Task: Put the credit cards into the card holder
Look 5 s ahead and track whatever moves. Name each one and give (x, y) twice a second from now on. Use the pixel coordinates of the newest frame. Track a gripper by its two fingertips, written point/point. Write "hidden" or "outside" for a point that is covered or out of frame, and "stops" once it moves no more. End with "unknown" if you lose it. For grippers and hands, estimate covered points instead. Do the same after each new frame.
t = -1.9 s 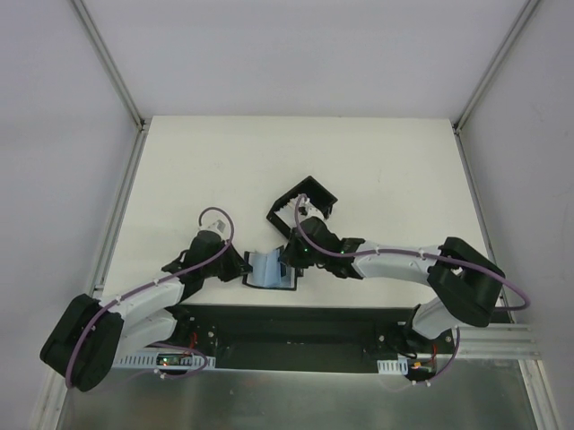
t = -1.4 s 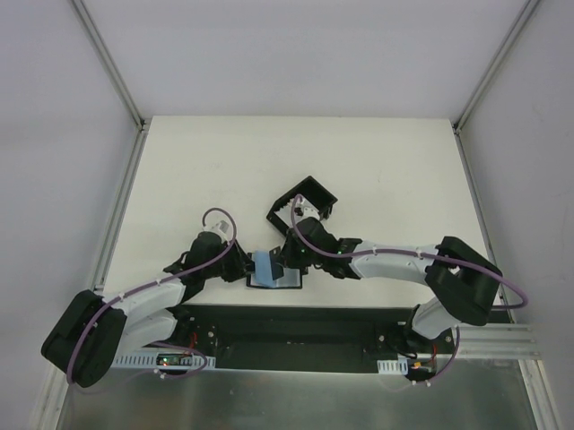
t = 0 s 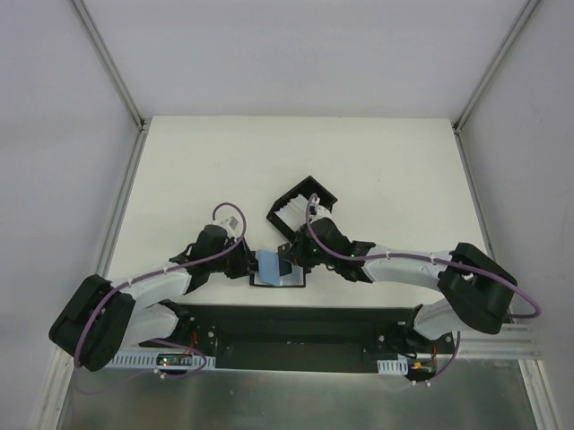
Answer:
black credit card: (285, 261) (285, 265) (284, 265) (282, 266) (282, 266) (282, 267) (281, 268) (279, 268) (280, 269) (278, 269) (273, 268)
robot's right gripper: (285, 256)/(285, 256) (284, 263)/(284, 263) (283, 262)/(283, 262) (282, 263)/(282, 263) (280, 263)/(280, 263) (283, 266)/(283, 266) (281, 265)/(281, 265) (281, 266)/(281, 266) (274, 264)/(284, 269) (276, 264)/(289, 267) (270, 267)/(281, 269)

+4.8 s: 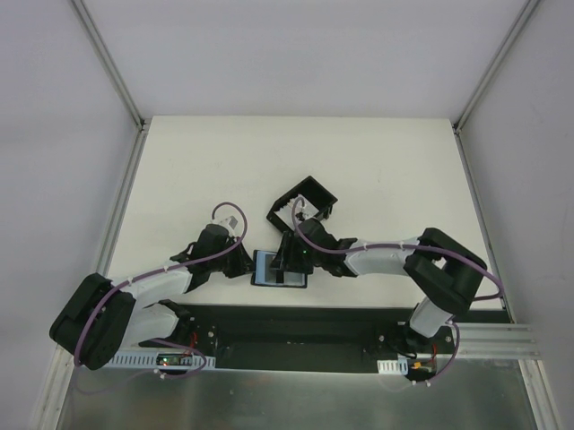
robot's right gripper: (271, 266)/(283, 269) (267, 268)/(277, 269) (281, 246)/(297, 246) (297, 200)/(318, 197) (293, 203)/(313, 196) (292, 208)/(313, 201) (293, 211)/(313, 206) (299, 210)/(316, 209) (301, 209)/(315, 209) (305, 207)/(314, 207) (311, 206)/(313, 206)

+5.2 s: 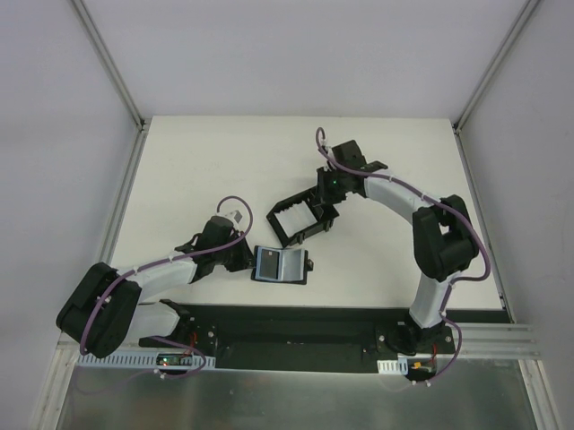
black credit card: (317, 205) (298, 225) (279, 244) (268, 248) (258, 251) (256, 254) (254, 256) (255, 256) (257, 256) (268, 254) (282, 252)
robot's right gripper: (314, 204)/(314, 204) (317, 196)/(317, 196) (281, 240)/(281, 240) (262, 248)/(262, 248) (260, 249)/(260, 249) (257, 253)/(257, 253) (257, 255)/(257, 255) (258, 254)/(258, 254) (259, 254)/(259, 254) (270, 255)/(270, 255) (285, 251)/(285, 251)

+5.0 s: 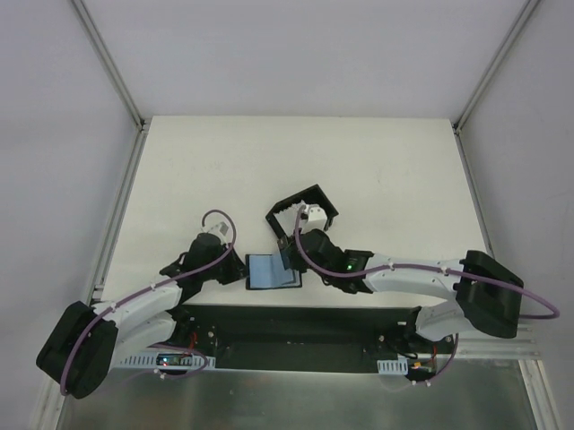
black credit card: (284, 252) (292, 257) (298, 264) (297, 266) (288, 264) (274, 261) (277, 263) (285, 266) stops
robot's right gripper: (286, 251)/(286, 251) (288, 250)/(288, 250) (301, 262)/(301, 262) (302, 264)/(302, 264) (287, 264)/(287, 264) (261, 259)/(261, 259) (284, 257)/(284, 257) (287, 263)/(287, 263) stops

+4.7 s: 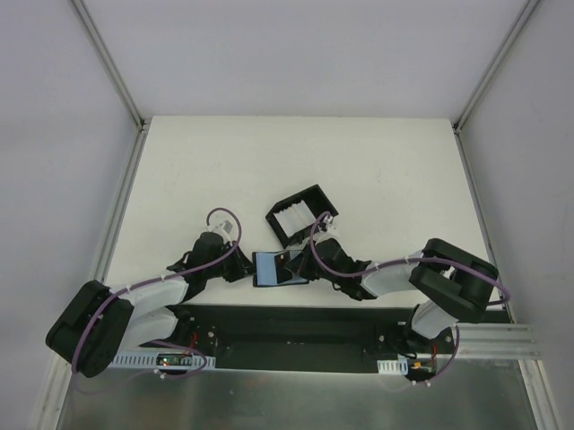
black credit card: (284, 267) (279, 266) (279, 267) (279, 268) (275, 268) stops
robot's right gripper: (286, 265)/(286, 265) (282, 265)/(282, 265) (277, 266)/(282, 268) (281, 263)/(295, 264) (273, 267)/(285, 266) (266, 269)/(279, 268) (289, 219)/(310, 216) (293, 218)/(314, 211) (293, 216)/(317, 210) (290, 219)/(311, 215) (295, 212)/(309, 211)

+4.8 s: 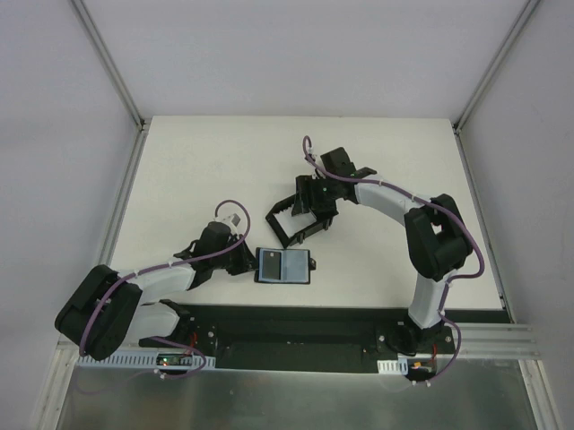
black credit card: (272, 265) (272, 265) (272, 265) (273, 264) (270, 269) (268, 274) (268, 275) (268, 275) (269, 276) (274, 277) hidden
black credit card: hidden hidden hidden (308, 202) (289, 243) (269, 259) (259, 257) (258, 257) (257, 259) (259, 262) hidden
robot's left gripper: (261, 265)/(261, 265) (262, 264)/(262, 264) (262, 264)/(262, 264) (262, 264)/(262, 264) (260, 269)/(260, 269) (259, 273)/(259, 273) stops
robot's right gripper: (293, 214)/(310, 212) (300, 211)/(306, 211) (307, 205)/(307, 205) (310, 202)/(310, 202) (296, 257)/(296, 257) (269, 261)/(269, 261) (262, 258)/(262, 258) (259, 257)/(259, 257) (261, 258)/(261, 258) (265, 262)/(265, 262) (279, 261)/(279, 261)

